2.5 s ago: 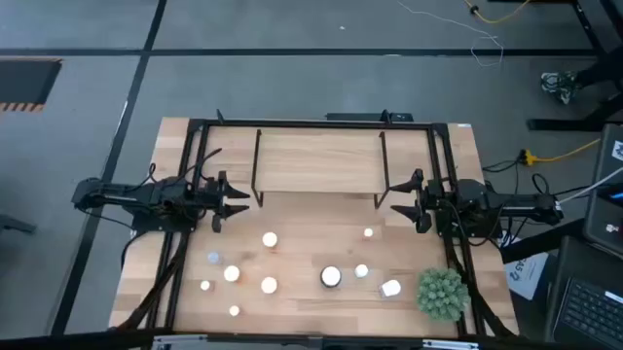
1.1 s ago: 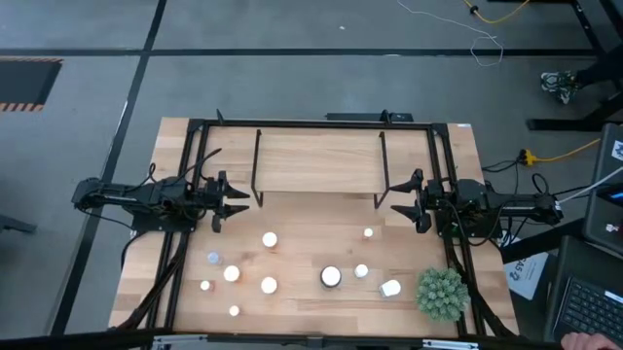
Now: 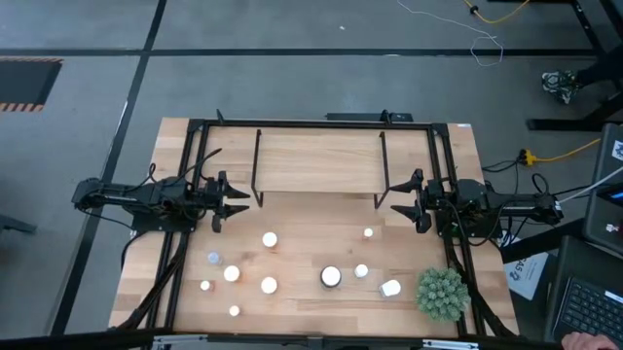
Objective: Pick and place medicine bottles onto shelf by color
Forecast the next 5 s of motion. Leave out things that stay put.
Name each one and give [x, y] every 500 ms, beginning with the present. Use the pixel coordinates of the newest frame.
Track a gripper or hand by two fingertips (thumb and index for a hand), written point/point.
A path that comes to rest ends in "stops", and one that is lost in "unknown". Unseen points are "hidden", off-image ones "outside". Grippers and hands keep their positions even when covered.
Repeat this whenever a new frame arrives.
human hand: [563, 344]/[572, 332] [563, 344]/[572, 332] [563, 344]/[572, 332] [568, 343]/[574, 332] [580, 341]/[577, 330] outside outside outside outside outside outside
robot's left gripper: [250, 197]/[249, 207] [250, 197]/[249, 207] [250, 197]/[249, 207] [251, 197]/[250, 206] [250, 205]/[247, 216] [249, 208]/[245, 218] [249, 208]/[245, 218] [250, 210]/[246, 220] [239, 202]/[234, 212] [240, 211]/[234, 222] [245, 217]/[238, 228]
robot's right gripper: [391, 206]/[390, 189] [391, 206]/[390, 189] [391, 206]/[390, 189] [391, 206]/[390, 189] [391, 206]/[390, 189] [391, 206]/[390, 189] [391, 206]/[390, 189] [395, 201]/[393, 183] [423, 198]/[414, 178] [406, 226]/[392, 205] [363, 259]/[354, 239]

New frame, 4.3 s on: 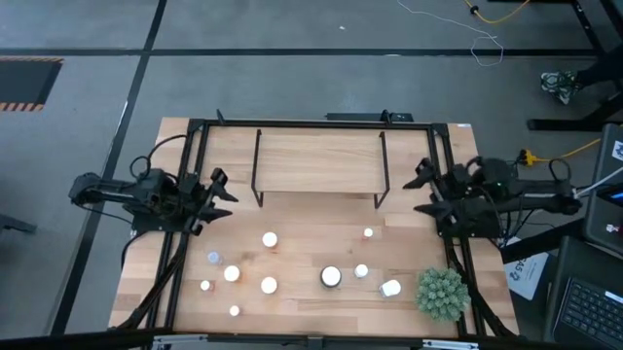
large dark bottle with white cap: [330, 277] [330, 277] [330, 277] [330, 277] [330, 277] [330, 277] [328, 276] hidden hidden hidden [343, 138]
robot's left gripper: [237, 203]/[232, 214] [245, 215]/[238, 227] [245, 218]/[239, 229] stops
robot's right gripper: [413, 210]/[401, 190] [374, 241]/[366, 220] [345, 273]/[337, 253] [337, 290]/[328, 271] [334, 287]/[326, 267] [336, 287]/[328, 268] [334, 281]/[327, 262] [329, 279]/[325, 263] [333, 242]/[329, 225] [348, 152]/[352, 133] [343, 143]/[349, 130]

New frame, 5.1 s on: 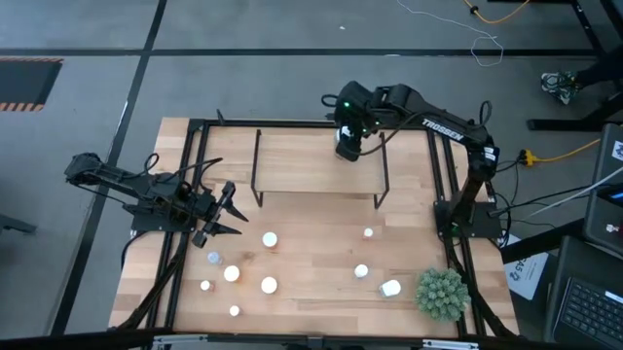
white square medicine bottle: [389, 289] [389, 289] [389, 289] [389, 289] hidden hidden hidden hidden hidden hidden [355, 234]
robot's left gripper: [248, 222]/[242, 233] [248, 222]/[242, 233] [248, 222]/[242, 233] [254, 227]/[248, 238] [244, 242]/[241, 252] [245, 246]/[242, 257] stops
robot's right gripper: [342, 144]/[348, 131] [334, 133]/[343, 117] [355, 196]/[357, 180] [388, 268]/[386, 247] [389, 279]/[393, 259] [392, 285]/[399, 267] [393, 300]/[397, 280] [390, 297]/[394, 278] [389, 299]/[392, 279] [392, 295]/[394, 283] [372, 257]/[371, 244]

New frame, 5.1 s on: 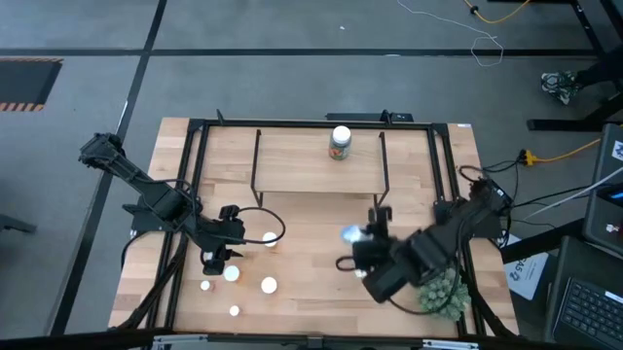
white square medicine bottle: [355, 234] hidden hidden [353, 150] [356, 156] [358, 164] [360, 169] stops
robot's left gripper: [246, 245]/[244, 256] [246, 245]/[244, 256] [246, 245]/[244, 256] [247, 245]/[244, 256] [245, 259]/[242, 270] [237, 278]/[232, 289] [235, 272]/[233, 284] [233, 260]/[231, 277] [233, 264]/[231, 281] [235, 265]/[234, 283] [239, 260]/[240, 277]
robot's right gripper: [362, 244]/[362, 230] [348, 187]/[349, 174] [357, 174]/[360, 164] [354, 171]/[359, 153] [361, 176]/[363, 156] [402, 196]/[399, 173] stops

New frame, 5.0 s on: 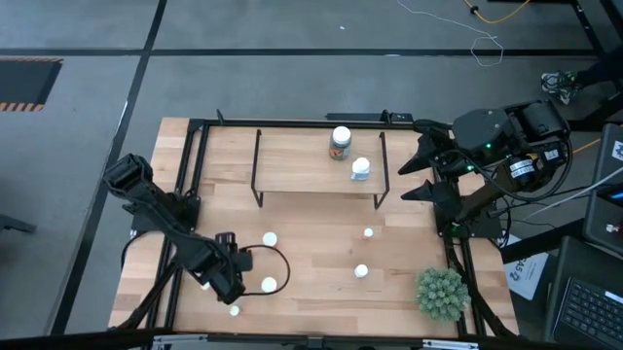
robot's left gripper: [239, 260]/[240, 277] [234, 248]/[237, 264] [233, 247]/[235, 263] [231, 246]/[233, 260] [231, 246]/[232, 259] [231, 233]/[230, 247] [238, 206]/[235, 220] [265, 181]/[259, 193] [276, 153]/[265, 161] [286, 149]/[273, 153] [294, 152]/[280, 154]

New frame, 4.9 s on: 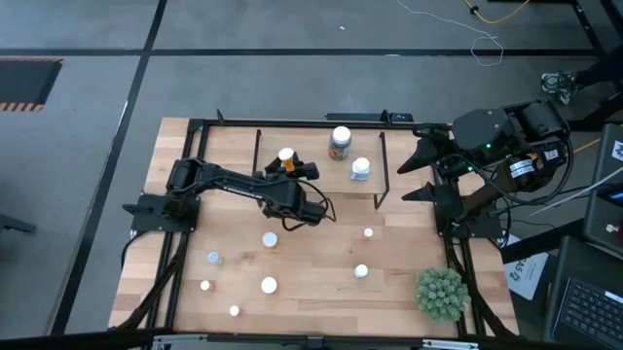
orange pill bottle with white cap: [287, 159] [288, 162] [288, 162] [288, 162] [292, 163] [298, 164] [304, 164] stops
robot's left gripper: [293, 152]/[280, 154] [294, 155]/[280, 157] [295, 155]/[281, 158] [295, 155]/[281, 157] [300, 156]/[287, 159] [312, 157]/[302, 163] [316, 158]/[303, 160] stops

